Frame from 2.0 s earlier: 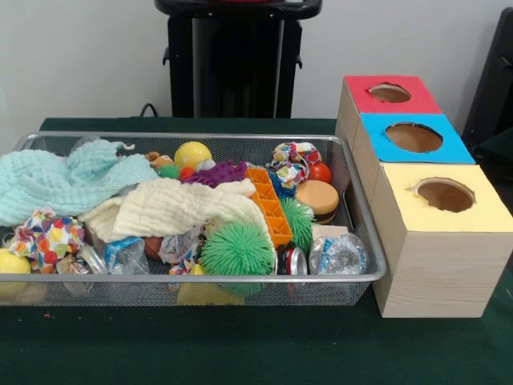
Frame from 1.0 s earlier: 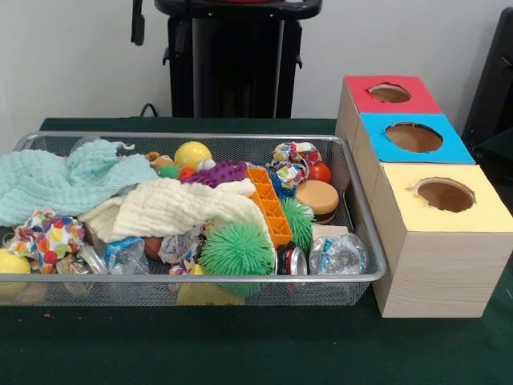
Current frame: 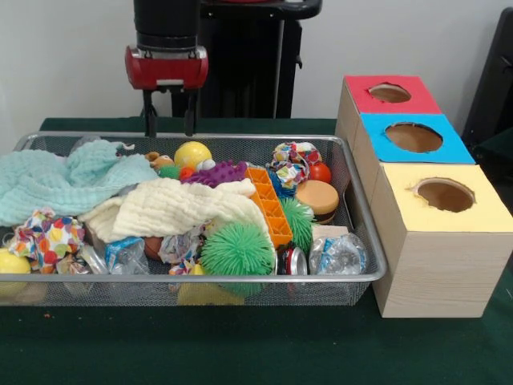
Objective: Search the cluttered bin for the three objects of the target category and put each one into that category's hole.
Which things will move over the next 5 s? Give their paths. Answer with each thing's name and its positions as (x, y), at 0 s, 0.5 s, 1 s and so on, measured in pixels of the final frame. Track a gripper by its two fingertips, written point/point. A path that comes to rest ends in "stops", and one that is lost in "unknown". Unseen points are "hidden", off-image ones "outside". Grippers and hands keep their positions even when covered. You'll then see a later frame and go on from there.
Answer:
small brown teddy bear: (160, 164) (160, 164) (161, 164) (162, 164) (163, 164) (161, 163) (168, 161) (172, 158) (174, 157) (168, 154) (159, 146)
yellow smiley ball: (192, 159) (192, 159) (199, 160) (206, 162) (207, 162) (207, 160) (209, 152) (219, 155) (220, 156) (215, 155) (214, 157)
gripper: (182, 134)/(154, 136) (176, 155)/(149, 158) (186, 168)/(161, 173) (210, 179)/(188, 184) (185, 177)/(161, 180) (153, 167)/(128, 169) (180, 178)/(157, 181) (194, 179)/(171, 183) (191, 180)/(178, 182) (179, 179)/(177, 180) (168, 168)/(165, 168)

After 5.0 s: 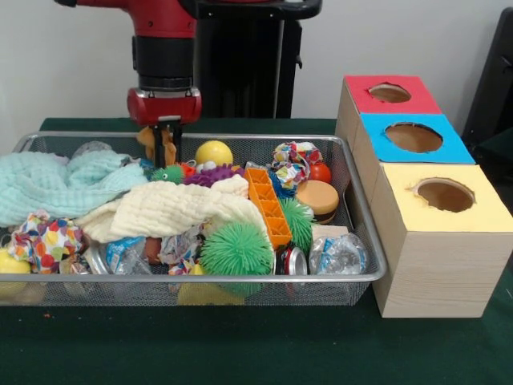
small brown teddy bear: (159, 146) (176, 125) (235, 100) (301, 78) (362, 72) (386, 86) (373, 98) (363, 96) (340, 83) (329, 74) (335, 74)
multicolored spiky caterpillar toy: (182, 175) (184, 173) (236, 156) (315, 138) (354, 125) (374, 129) (376, 132) (372, 132) (346, 134) (328, 131) (330, 129)
gripper: (169, 168)/(166, 169) (181, 152)/(178, 152) (244, 126)/(240, 127) (314, 101)/(311, 102) (379, 90)/(376, 91) (408, 105)/(405, 106) (390, 124)/(387, 125) (384, 122)/(381, 123) (354, 100)/(351, 101) (339, 92)/(336, 93) (348, 93)/(345, 94)

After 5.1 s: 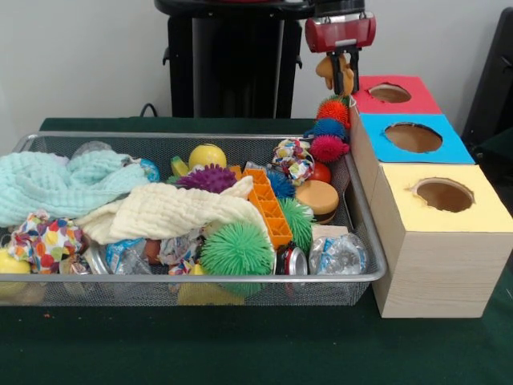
small brown teddy bear: (336, 74) (337, 74) (342, 70) (353, 67) (364, 74) (364, 74) (367, 75) (371, 74) (375, 73) (381, 72) (387, 73)
multicolored spiky caterpillar toy: (330, 129) (330, 129) (332, 126) (334, 123) (335, 122) (335, 122) (335, 122) (335, 122) (336, 121) (337, 120) (332, 124)
gripper: (348, 93)/(345, 94) (348, 93)/(345, 93) (352, 90)/(349, 90) (363, 87)/(360, 87) (376, 94)/(373, 94) (376, 94)/(373, 94) (378, 95)/(375, 96) (381, 96)/(378, 96) (383, 93)/(380, 93) (391, 93)/(388, 93) (397, 93)/(394, 93)

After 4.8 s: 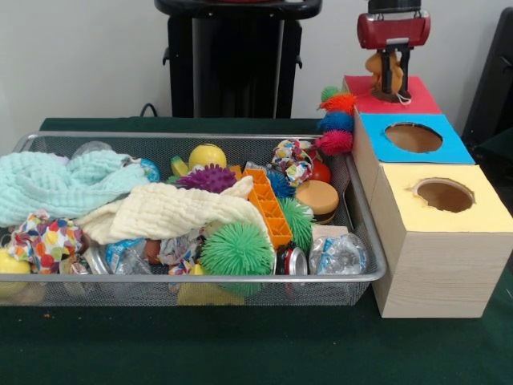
small brown teddy bear: (386, 72) (390, 74) (394, 75) (395, 76) (392, 82) hidden hidden hidden hidden hidden hidden
multicolored spiky caterpillar toy: (337, 120) (326, 128) (319, 132) stops
gripper: (395, 92)/(392, 92) (400, 95)/(397, 95) (412, 94)/(388, 96) (419, 94)/(395, 97) (429, 98)/(404, 101) (442, 100)/(416, 103) (458, 94)/(430, 98) (470, 90)/(441, 93) (465, 91)/(435, 94) (442, 93)/(411, 95) (423, 86)/(390, 88)

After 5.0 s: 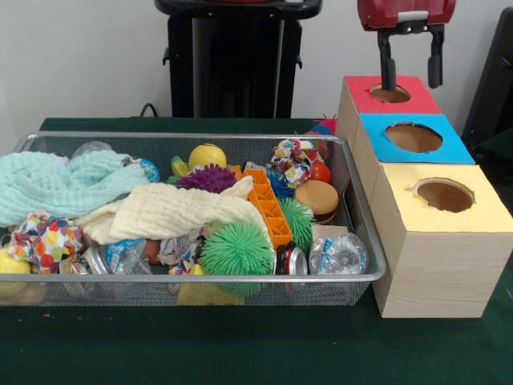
gripper: (424, 86)/(392, 88) (395, 84)/(362, 86) (364, 88)/(332, 88) (356, 93)/(326, 94) (353, 98)/(324, 100) (338, 102)/(309, 104) (306, 124)/(276, 126) (301, 145)/(272, 150) (295, 154)/(262, 160) (273, 175)/(237, 181) (259, 209)/(225, 216)

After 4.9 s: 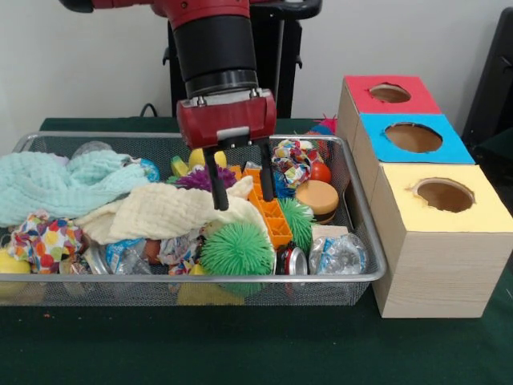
green puffer ball with eyes: (237, 257) (237, 257) (235, 258) (210, 259) (176, 253) (161, 243) (166, 240) (173, 236) (180, 231) (186, 227) (195, 222)
cream cloth: (176, 213) (176, 213) (176, 214) (177, 217) (179, 221) (182, 223) (184, 222) (187, 220) (191, 218) (195, 215) (199, 212)
orange compartment tray: (267, 206) (267, 206) (267, 207) (264, 209) (260, 211) (258, 213) (259, 213) (261, 212) (264, 212) (268, 212) (272, 212)
yellow wedge block: (208, 288) (208, 288) (205, 288) (177, 288) (139, 288) (117, 288) stops
crushed plastic bottle with blue label: (127, 265) (127, 265) (127, 265) (117, 262) (100, 257) (89, 252) stops
gripper: (260, 208)/(225, 215) (254, 234)/(223, 240) (240, 258)/(212, 263) (198, 272)/(168, 276) (158, 258)/(128, 260) (167, 236)/(138, 237) (177, 237)/(148, 239) (187, 231)/(158, 232) (196, 224)/(168, 226) (204, 220)/(177, 222) (213, 215)/(186, 217)

